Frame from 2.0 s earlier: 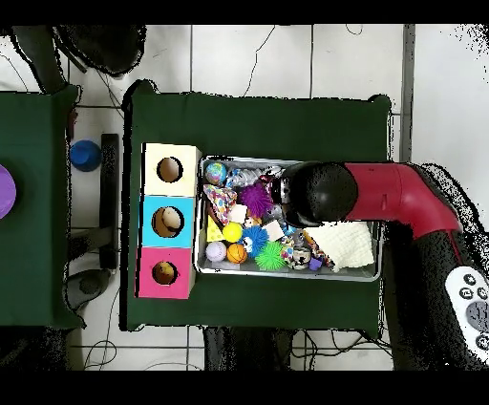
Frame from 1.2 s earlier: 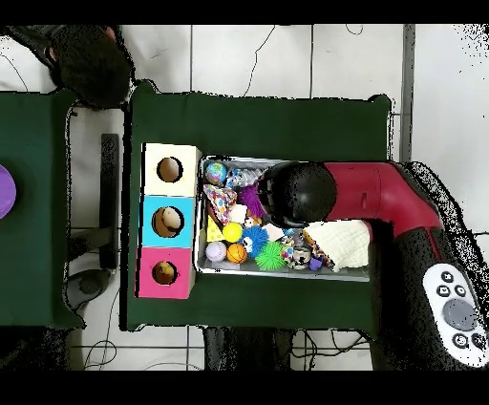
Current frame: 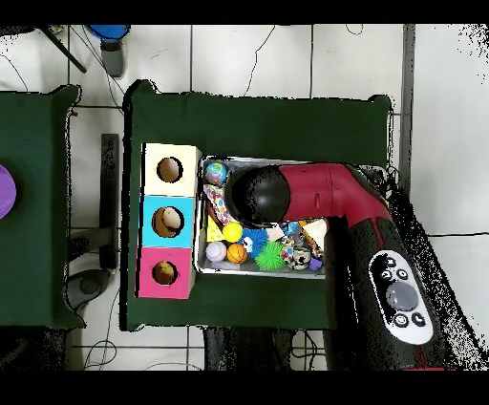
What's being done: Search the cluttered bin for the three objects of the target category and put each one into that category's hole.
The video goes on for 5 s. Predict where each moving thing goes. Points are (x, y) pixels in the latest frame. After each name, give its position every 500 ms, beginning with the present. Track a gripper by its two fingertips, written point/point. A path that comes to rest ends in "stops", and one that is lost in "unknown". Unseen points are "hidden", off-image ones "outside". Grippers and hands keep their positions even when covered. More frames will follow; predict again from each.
gripper: (255, 192)/(271, 190) (255, 191)/(271, 189) (262, 196)/(278, 194) (265, 203)/(279, 201) (260, 207)/(274, 205) (261, 210)/(275, 208) (264, 213)/(278, 211) (266, 213)/(280, 211) (265, 211)/(279, 209) (264, 213)/(278, 211) (262, 214)/(276, 211)

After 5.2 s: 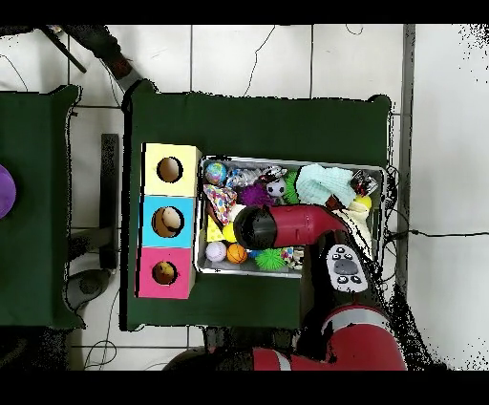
gripper: (262, 216)/(276, 213) (259, 222)/(273, 219) (257, 222)/(271, 220) (254, 223)/(268, 220) (254, 223)/(267, 220) (253, 223)/(267, 220) (252, 223)/(265, 221) (249, 227)/(263, 224) (249, 227)/(263, 225) (250, 226)/(263, 224) (249, 224)/(262, 221)

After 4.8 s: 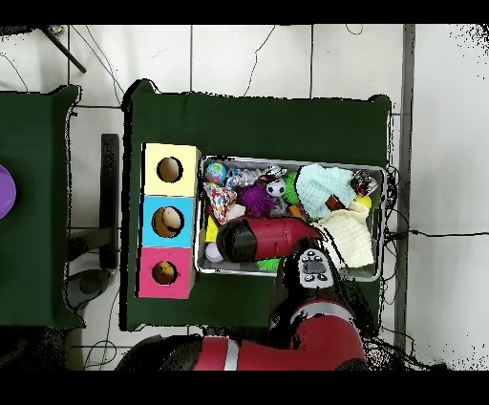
small tan and white plush dog: hidden hidden hidden hidden hidden (257, 218) (260, 213) (261, 215) (261, 221) (259, 230) (250, 243)
gripper: (249, 224)/(262, 221) (249, 222)/(262, 220) (249, 222)/(261, 220) (253, 221)/(256, 221) (253, 221)/(256, 221) (255, 221)/(258, 221) (259, 219)/(262, 219) (260, 221)/(264, 221) (259, 226)/(263, 225) (256, 238)/(260, 238) (247, 251)/(251, 251)

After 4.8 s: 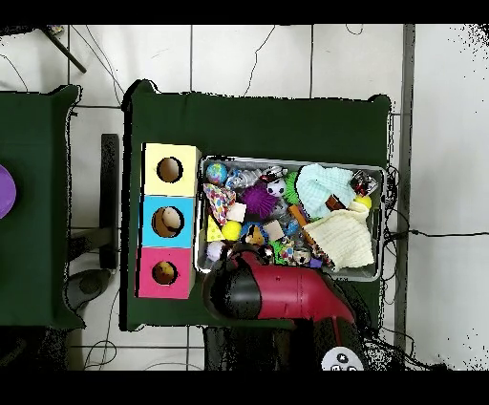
small tan and white plush dog: (255, 238) (243, 252) (226, 261) (209, 266) (199, 268) (191, 273) (187, 276) (184, 279) (177, 282) (175, 282) (178, 279)
blue spiky ball: (254, 235) (253, 237) (252, 238) (250, 238) (248, 239) (246, 240) (243, 241) (238, 243) (227, 245) (222, 246) (222, 246)
gripper: (254, 243)/(258, 243) (240, 258)/(244, 258) (224, 265)/(228, 265) (208, 273)/(212, 272) (198, 274)/(202, 274) (191, 278)/(195, 278) (184, 285)/(188, 284) (183, 286)/(187, 286) (176, 290)/(180, 290) (175, 289)/(178, 289) (178, 287)/(182, 286)

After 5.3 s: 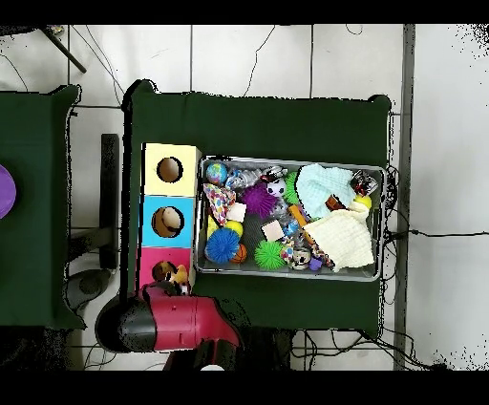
small tan and white plush dog: (179, 277) (177, 272) (173, 266) (165, 262) (167, 261) (171, 261) (171, 265) (169, 268) (166, 272) (166, 272) hidden
gripper: (178, 283)/(182, 282) (177, 279)/(181, 279) (173, 272)/(177, 272) (166, 269)/(170, 268) (166, 267)/(172, 266) (167, 265)/(183, 263) (170, 263)/(186, 262) (170, 262)/(186, 261) (166, 269)/(183, 268) (177, 266)/(195, 266) (211, 257)/(229, 260)

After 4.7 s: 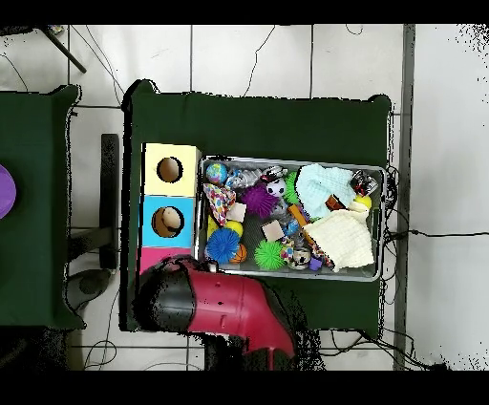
gripper: (188, 262)/(206, 263) (221, 255)/(238, 258) (224, 244)/(241, 247) (223, 235)/(241, 237) (228, 226)/(246, 230) (232, 228)/(249, 230) (244, 227)/(262, 230) (252, 221)/(269, 224) (255, 208)/(272, 211) (255, 200)/(273, 203) (255, 193)/(274, 196)

